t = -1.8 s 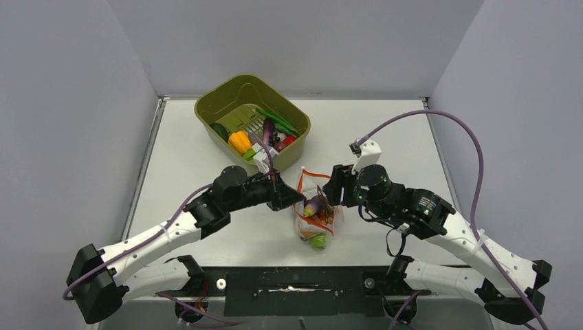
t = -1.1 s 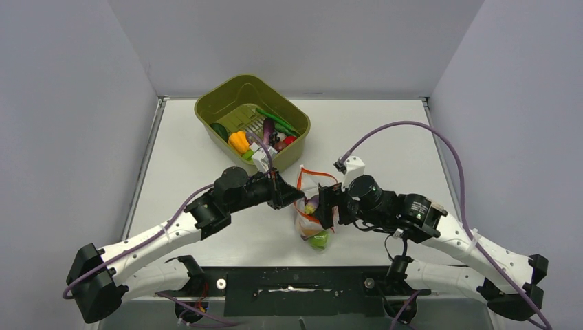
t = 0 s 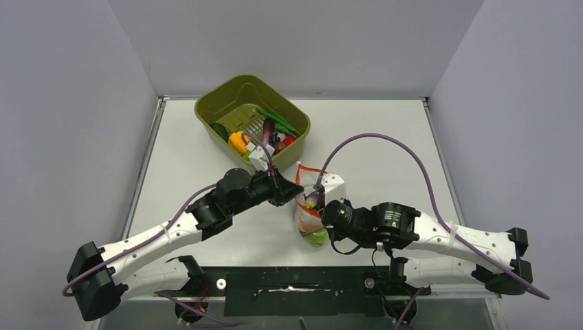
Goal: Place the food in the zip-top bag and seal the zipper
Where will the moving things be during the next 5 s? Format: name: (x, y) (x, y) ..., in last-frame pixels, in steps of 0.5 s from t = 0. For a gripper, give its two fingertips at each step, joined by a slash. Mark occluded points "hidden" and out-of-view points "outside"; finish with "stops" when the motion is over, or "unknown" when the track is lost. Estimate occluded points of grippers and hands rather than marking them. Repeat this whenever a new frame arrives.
clear zip-top bag with red zipper and food: (312, 206) (317, 213) (321, 219) (322, 224) (322, 225) (314, 221) (302, 217) (299, 219) (302, 225) stops
robot's left gripper: (303, 187)/(303, 187) (289, 187)/(295, 200) (273, 182)/(277, 198) (282, 185)/(283, 200) (289, 185)/(288, 196) (283, 188)/(283, 188) (274, 193)/(274, 193) (273, 199)/(273, 199) (273, 203)/(273, 203) stops
robot's right gripper: (327, 222)/(328, 221) (339, 219)/(339, 219) (339, 219)/(339, 219) (336, 223)/(336, 223) (332, 225)/(332, 225) (333, 222)/(333, 222) (332, 215)/(334, 211) (308, 208)/(320, 191) (281, 199)/(287, 183) (270, 204)/(272, 190) (269, 204)/(271, 194)

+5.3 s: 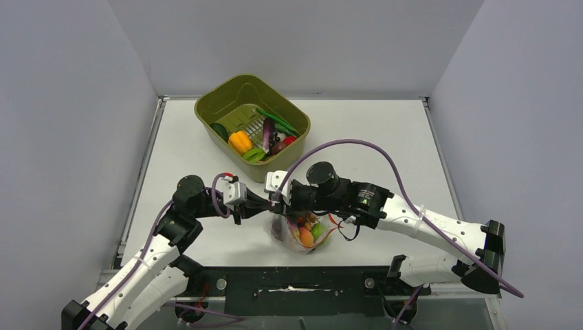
robot's left gripper: (274, 205)/(274, 205) (274, 205)/(274, 205) (274, 206)/(274, 206) (273, 205)/(273, 206) (278, 199)/(278, 215) (285, 208)/(285, 208) (280, 202)/(280, 202) (274, 197)/(274, 197) (269, 199)/(269, 199) stops
robot's right gripper: (270, 208)/(272, 198) (273, 204)/(274, 203) (283, 206)/(283, 205) (292, 208)/(293, 206) (292, 211)/(292, 209) (290, 210)/(290, 209) (298, 201)/(298, 199) (314, 198)/(315, 197) (328, 199)/(329, 197) (341, 199)/(342, 197) (349, 198)/(350, 197)

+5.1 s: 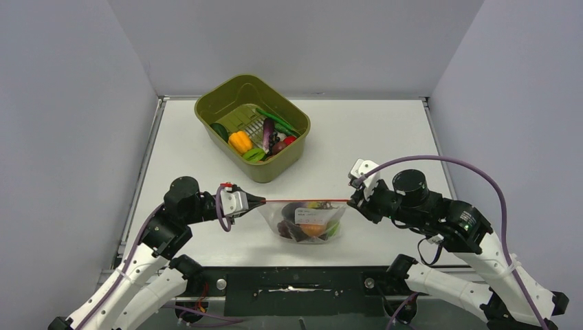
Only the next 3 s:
clear zip-top bag with red zipper and food: (307, 220) (314, 218) (322, 216) (334, 192) (340, 184) stops
robot's left gripper: (265, 200)/(265, 200) (263, 192)/(266, 203) (254, 177)/(265, 195) (251, 173)/(266, 187) (237, 168)/(256, 173) (221, 148)/(243, 151) (215, 143)/(237, 146)
robot's right gripper: (350, 198)/(351, 197) (349, 204)/(350, 202) (346, 186)/(347, 185) (380, 161)/(381, 161) (381, 159)/(398, 161) (380, 145)/(408, 150) (373, 156)/(396, 160)

